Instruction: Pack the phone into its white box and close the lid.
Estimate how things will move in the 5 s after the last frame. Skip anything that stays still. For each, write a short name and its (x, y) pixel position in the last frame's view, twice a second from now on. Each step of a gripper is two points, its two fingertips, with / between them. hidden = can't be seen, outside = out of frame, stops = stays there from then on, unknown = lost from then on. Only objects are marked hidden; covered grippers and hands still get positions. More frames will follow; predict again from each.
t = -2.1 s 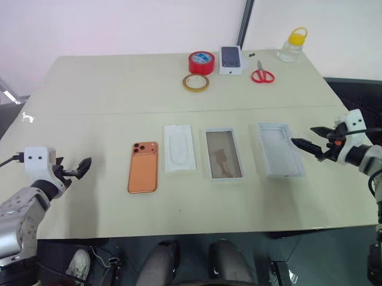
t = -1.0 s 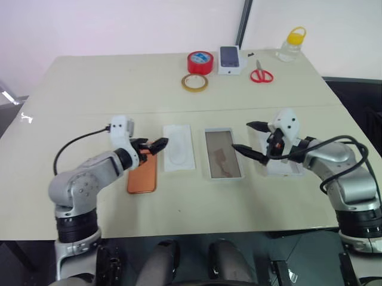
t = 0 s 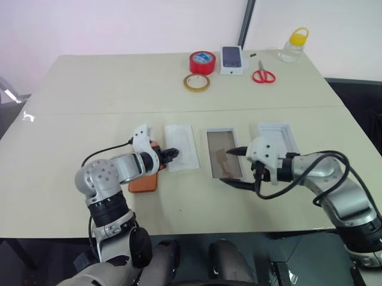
white insert tray: (182, 148) (180, 141) (164, 127) (172, 131) (185, 139) (189, 145) (187, 145) (186, 145) (185, 144) (185, 146) (186, 147)
white box base with brown interior: (224, 154) (224, 154) (215, 153) (199, 149) (192, 148) (190, 148) (189, 148) (187, 148) stops
left gripper: (178, 151)/(176, 154) (171, 147)/(171, 150) (156, 135)/(156, 138) (164, 138)/(164, 141) (176, 146)/(176, 149) (185, 147)/(180, 153) (157, 145)/(161, 152) (130, 144)/(143, 151) (137, 160)/(150, 170) (138, 157)/(151, 167) (134, 154)/(146, 163)
right gripper: (219, 179)/(226, 152) (214, 193)/(217, 168) (201, 179)/(202, 176) (199, 171)/(201, 161) (207, 164)/(210, 146) (208, 160)/(213, 140) (197, 150)/(199, 138) (186, 139)/(186, 136) (181, 136)/(182, 133) (183, 142)/(184, 139) (189, 158)/(189, 155)

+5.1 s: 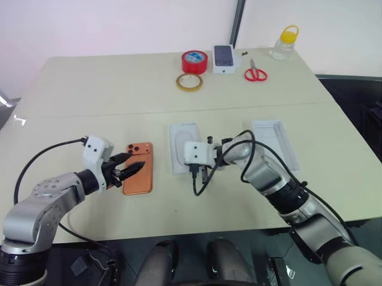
orange phone: (138, 169) (138, 169) (138, 169) (139, 169) (139, 168) (138, 167) (138, 167) (142, 164) (162, 150) (188, 142) (192, 149)
left gripper: (133, 154)/(145, 162) (133, 155)/(139, 161) (136, 160)/(131, 165) (142, 167)/(132, 172) (148, 171)/(136, 175) (151, 170)/(138, 174) (145, 167)/(137, 172) (139, 164)/(136, 167) (155, 151)/(153, 154) (184, 140)/(179, 144) (191, 141)/(180, 148)
right gripper: (190, 161)/(190, 159) (177, 157)/(178, 154) (158, 160)/(158, 157) (153, 168)/(153, 165) (152, 168)/(152, 165) (152, 167)/(152, 164) (152, 167)/(152, 164) (158, 160)/(158, 157) (181, 145)/(181, 142) (207, 138)/(208, 136) (211, 135)/(212, 134)

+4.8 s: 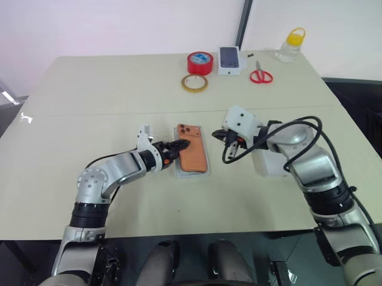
orange phone: (192, 148) (191, 150) (195, 151) (198, 152) (214, 156) (238, 164) (237, 164) (237, 164) (236, 164) (236, 164) (230, 163)
white box base with brown interior: (192, 151) (192, 152) (196, 152) (199, 153) (215, 157) (238, 166) (238, 165) (238, 165) (237, 165) (236, 165) (231, 164)
white box lid with orange phone picture: (281, 150) (281, 150) (281, 150) (282, 150) (284, 151) (285, 151) (285, 151) (285, 151) (282, 145) (211, 114) (195, 154)
left gripper: (190, 142)/(182, 147) (191, 139)/(177, 150) (188, 144)/(180, 151) (186, 148)/(182, 152) (197, 155)/(196, 157) (219, 164)/(218, 166) (210, 164)/(209, 166) (201, 165)/(200, 166) (198, 169)/(197, 170) (167, 138)/(166, 140) (178, 138)/(177, 139)
right gripper: (212, 135)/(213, 133) (211, 136)/(211, 135) (211, 142)/(212, 140) (212, 147)/(213, 145) (225, 155)/(226, 152) (248, 163)/(249, 161) (254, 161)/(255, 158) (260, 158)/(260, 156) (263, 152)/(264, 150) (207, 122)/(208, 124) (189, 159)/(192, 160)

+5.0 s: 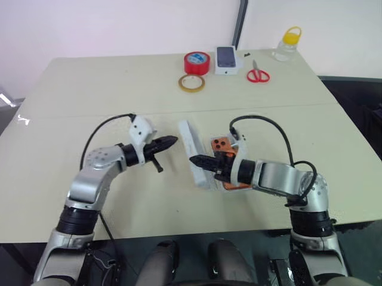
white box base with brown interior: (231, 164) (233, 164) (235, 164) (237, 165) (236, 165) (239, 165) hidden hidden hidden hidden hidden
white box lid with orange phone picture: (195, 154) (206, 156) (215, 157) (224, 159) (231, 160) (238, 160) (237, 161) (235, 161) stops
left gripper: (178, 138)/(177, 139) (186, 141)/(185, 143) (187, 140)/(186, 142) (194, 149)/(193, 151) (212, 160)/(211, 162) (220, 161)/(218, 163) (218, 164)/(217, 165) (216, 164)/(215, 166) (210, 153)/(209, 154) (226, 149)/(225, 151) (190, 115)/(189, 116)
right gripper: (189, 159)/(192, 160) (211, 151)/(214, 152) (235, 145)/(237, 144) (244, 150)/(245, 148) (245, 154)/(247, 152) (251, 155)/(252, 153) (249, 155)/(250, 153) (247, 155)/(248, 153) (258, 153)/(259, 151) (250, 184)/(251, 182) (265, 141)/(265, 139)

